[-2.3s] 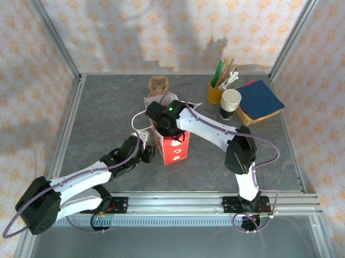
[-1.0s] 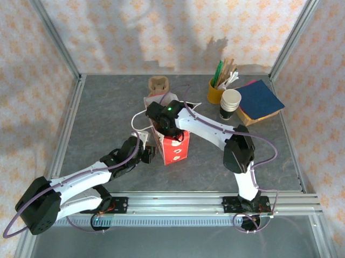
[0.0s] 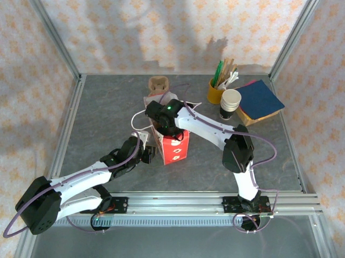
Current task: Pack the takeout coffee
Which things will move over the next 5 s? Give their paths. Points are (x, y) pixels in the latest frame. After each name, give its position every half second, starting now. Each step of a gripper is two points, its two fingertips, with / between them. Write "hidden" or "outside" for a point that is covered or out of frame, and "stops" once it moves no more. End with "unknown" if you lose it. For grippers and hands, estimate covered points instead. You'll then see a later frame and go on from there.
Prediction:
robot's left gripper: (149, 146)/(154, 148) (149, 146)/(154, 148) (149, 146)/(154, 148) (149, 146)/(154, 148) (149, 146)/(154, 148) (145, 140)/(150, 141) (146, 142)/(155, 144) (149, 136)/(158, 137) (152, 134)/(161, 133) (153, 133)/(162, 133) (147, 128)/(157, 127)
robot's right gripper: (166, 142)/(177, 138) (164, 142)/(179, 137) (163, 140)/(180, 135) (163, 139)/(180, 133) (163, 137)/(180, 131) (163, 137)/(180, 131) (162, 136)/(179, 131) (162, 136)/(179, 131) (162, 136)/(179, 131) (160, 132)/(177, 127) (161, 131)/(177, 127)

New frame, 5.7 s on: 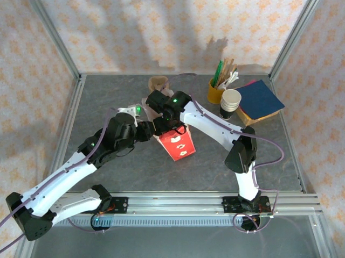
robot's left gripper: (150, 126)/(153, 125) (153, 123)/(153, 123) (151, 121)/(151, 121) (150, 122)/(150, 122) (150, 122)/(150, 122) (150, 122)/(151, 122) (151, 121)/(151, 121) (148, 118)/(148, 118) (142, 119)/(150, 119) (132, 103)/(143, 104) (118, 87)/(130, 87)
robot's right gripper: (161, 132)/(177, 127) (161, 132)/(177, 127) (159, 129)/(176, 125) (158, 128)/(172, 125) (159, 128)/(170, 125) (157, 112)/(169, 110) (181, 86)/(195, 86) (218, 74)/(230, 78) (228, 72)/(241, 77) (224, 70)/(236, 73) (220, 59)/(229, 61)

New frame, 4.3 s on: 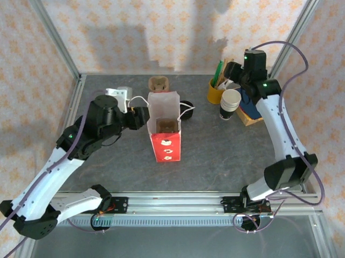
brown paper-wrapped straw: (220, 77) (220, 77) (220, 77) (220, 76) (220, 75) (213, 73) (196, 70) (178, 85) (169, 104) (166, 115) (166, 119)
robot's left gripper: (137, 109)/(148, 110) (122, 92)/(134, 93) (121, 86)/(133, 85) (124, 86)/(136, 86) (123, 86)/(136, 86) (123, 87)/(136, 86) (122, 90)/(135, 90) (121, 93)/(133, 92) (119, 93)/(131, 92) stops
robot's right gripper: (230, 69)/(242, 73) (221, 62)/(231, 65) (219, 63)/(227, 64) (220, 66)/(224, 66) (221, 66)/(221, 66) (230, 46)/(230, 46) (222, 39)/(222, 39) (181, 74)/(181, 74) (161, 86)/(161, 86) (156, 88)/(161, 86) (173, 74)/(184, 72)

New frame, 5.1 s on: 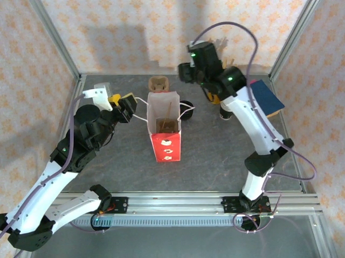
navy blue napkin: (258, 99) (258, 99) (258, 99) (258, 100) (257, 100) (257, 100) (257, 98) (254, 93) (233, 77) (212, 60) (192, 64)
robot's left gripper: (119, 95)/(132, 94) (106, 94)/(126, 89) (99, 94)/(121, 86) (101, 96)/(124, 89) (104, 96)/(125, 90) (105, 98)/(126, 92) (106, 98)/(127, 92) (106, 98)/(127, 92) (107, 98)/(127, 93) stops
robot's right gripper: (183, 69)/(195, 68) (254, 68)/(267, 75) (261, 86)/(276, 96) (254, 98)/(267, 105) (250, 98)/(261, 104) (251, 100)/(257, 103) (255, 102)/(256, 102) (262, 91)/(262, 91) (262, 76)/(262, 76) (232, 53)/(232, 53) (170, 80)/(170, 80)

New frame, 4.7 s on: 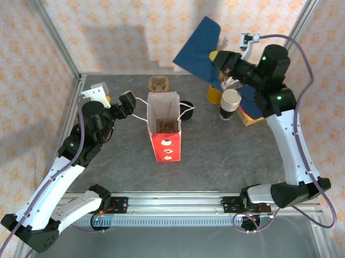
navy blue napkin: (202, 53) (184, 75) (166, 97) (160, 111) (163, 118) stops
robot's left gripper: (109, 97)/(129, 92) (110, 99)/(130, 94) (109, 101)/(129, 96) (108, 101)/(128, 96) (108, 102)/(128, 97) (107, 102)/(128, 97) (107, 102)/(127, 97) (109, 103)/(129, 98) (114, 103)/(134, 98) (112, 102)/(132, 98) (110, 102)/(130, 97)
robot's right gripper: (210, 55)/(210, 55) (154, 93)/(154, 93) (155, 105)/(155, 105) (161, 108)/(161, 108) (164, 120)/(164, 120) (158, 112)/(164, 112) (152, 97)/(158, 97) (203, 62)/(213, 64) (262, 83)/(270, 90) (260, 93)/(270, 101) (256, 93)/(266, 101)

